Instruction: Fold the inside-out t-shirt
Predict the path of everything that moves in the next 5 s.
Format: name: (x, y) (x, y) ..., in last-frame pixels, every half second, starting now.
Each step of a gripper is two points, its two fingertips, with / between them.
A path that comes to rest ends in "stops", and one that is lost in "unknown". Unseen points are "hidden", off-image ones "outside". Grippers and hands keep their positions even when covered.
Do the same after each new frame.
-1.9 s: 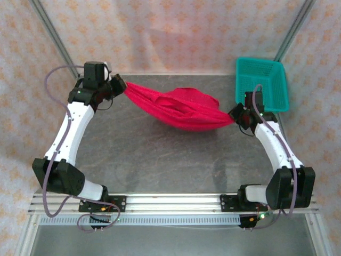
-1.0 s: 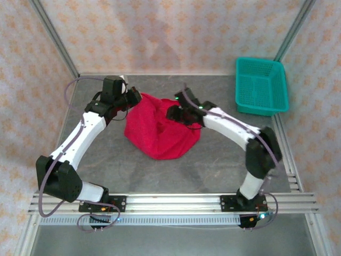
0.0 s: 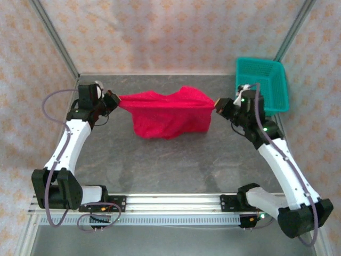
red t-shirt: (170, 113) (170, 129) (169, 130) (169, 128) (179, 126) (186, 125) (153, 90) (109, 99) (112, 123) (107, 123) (100, 126)
robot's left gripper: (118, 99)/(118, 99) (142, 110)/(143, 110) (112, 123)/(122, 117) (114, 138)/(122, 132) (127, 135)/(134, 130) (142, 136)/(150, 131) (124, 87)/(125, 87) (70, 62)/(70, 62) (117, 90)/(118, 90) (98, 81)/(99, 81) (84, 94)/(85, 94)
robot's right gripper: (216, 103)/(217, 103) (205, 124)/(214, 130) (164, 123)/(176, 124) (162, 119)/(162, 119) (222, 85)/(222, 85) (220, 96)/(220, 96) (233, 83)/(233, 83) (242, 83)/(242, 83) (214, 105)/(214, 105) (152, 132)/(162, 134) (115, 131)/(124, 133)

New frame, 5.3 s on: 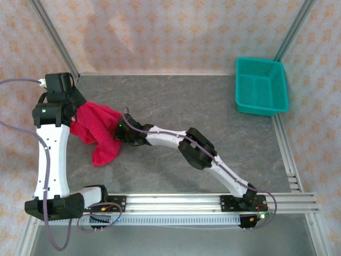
red t-shirt: (97, 130) (129, 118) (165, 115) (166, 130) (166, 130) (166, 130) (168, 127) (173, 117) (169, 124) (166, 127) (166, 127)
robot's left gripper: (70, 99)/(71, 98) (84, 94)/(84, 93) (98, 95)/(98, 95) (121, 111)/(123, 110) (123, 129)/(131, 127) (136, 143)/(147, 139) (133, 122)/(134, 121) (118, 104)/(119, 104) (128, 117)/(132, 117) (143, 123)/(157, 123) (152, 129)/(164, 129)
robot's right gripper: (116, 136)/(116, 136) (158, 102)/(158, 102) (199, 92)/(199, 92) (194, 103)/(207, 105) (194, 132)/(205, 135) (189, 135)/(197, 138) (204, 122)/(204, 122) (228, 98)/(228, 98) (214, 101)/(217, 103) (200, 123)/(210, 127) (196, 150)/(200, 152)

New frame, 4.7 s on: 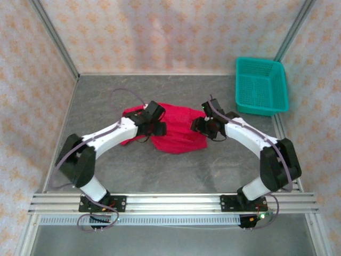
robot's left gripper: (150, 129)/(162, 129) (153, 129)/(165, 128) (156, 140)/(156, 140) (155, 138)/(155, 138) (152, 135)/(153, 135) (151, 131)/(153, 131) (137, 131)/(142, 130) (132, 131)/(136, 131) (157, 128)/(167, 130) (175, 129)/(182, 131) (178, 125)/(180, 125)
robot's right gripper: (194, 128)/(203, 132) (198, 152)/(202, 154) (192, 137)/(197, 139) (174, 137)/(183, 139) (183, 120)/(183, 120) (193, 110)/(193, 110) (166, 143)/(177, 145) (170, 135)/(170, 135) (193, 113)/(193, 113) (190, 113)/(190, 114) (188, 113)/(188, 113)

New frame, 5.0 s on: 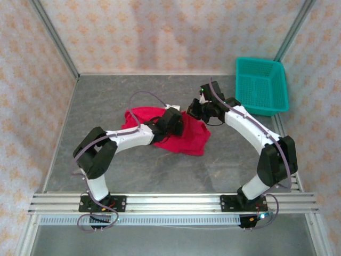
robot's left gripper: (178, 124)/(180, 124) (181, 109)/(181, 109) (178, 100)/(178, 100) (171, 125)/(176, 125) (173, 129)/(173, 129) (174, 111)/(175, 111) (170, 111)/(177, 112) (167, 121)/(175, 121) (175, 111)/(176, 111) (176, 98)/(176, 98) (173, 110)/(174, 110)
robot's right gripper: (188, 113)/(188, 113) (191, 113)/(191, 113) (191, 113)/(191, 113) (191, 105)/(200, 109) (193, 107)/(202, 111) (186, 127)/(193, 131) (189, 129)/(189, 129) (189, 129)/(189, 129) (191, 129)/(191, 129) (194, 130)/(194, 130) (189, 124)/(195, 128)

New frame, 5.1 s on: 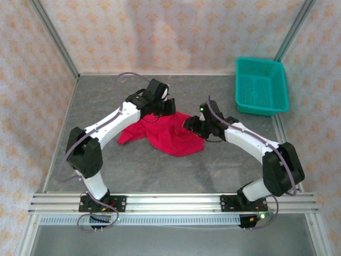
red t-shirt: (166, 132) (166, 132) (166, 131) (167, 130) (167, 129) (166, 128) (156, 100) (158, 111) (161, 123) (175, 137) (175, 137)
robot's left gripper: (174, 110)/(174, 110) (173, 111)/(173, 111) (165, 109)/(167, 108) (134, 122)/(141, 121) (129, 134)/(138, 133) (129, 119)/(129, 119) (89, 75)/(89, 74) (82, 64)/(82, 64) (87, 68)/(87, 68) (114, 96)/(124, 91) (131, 141)/(139, 138)
robot's right gripper: (185, 126)/(192, 130) (172, 132)/(182, 137) (179, 128)/(179, 128) (200, 114)/(200, 114) (199, 114)/(199, 114) (202, 112)/(202, 112) (229, 81)/(229, 81) (244, 70)/(244, 70) (243, 66)/(243, 66) (212, 87)/(220, 93) (192, 142)/(201, 144)

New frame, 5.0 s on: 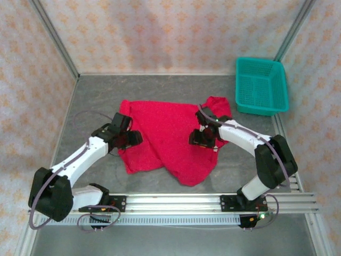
red t-shirt: (175, 137) (173, 124) (176, 112) (171, 113) (166, 113) (163, 118) (168, 141) (169, 145) stops
robot's left gripper: (131, 142)/(139, 139) (129, 129)/(135, 126) (126, 121)/(137, 118) (128, 144)/(137, 141) (128, 128)/(129, 128) (83, 95)/(84, 95) (100, 132)/(107, 130) (155, 116)/(166, 118) (193, 127)/(199, 130) (194, 128)/(194, 128) (191, 118)/(192, 118)
robot's right gripper: (192, 143)/(201, 145) (197, 126)/(201, 128) (191, 132)/(202, 134) (184, 146)/(198, 149) (193, 145)/(193, 145) (223, 115)/(223, 115) (208, 125)/(218, 130) (217, 130)/(219, 131) (222, 135)/(226, 138) (217, 130)/(223, 135) (205, 125)/(212, 130)

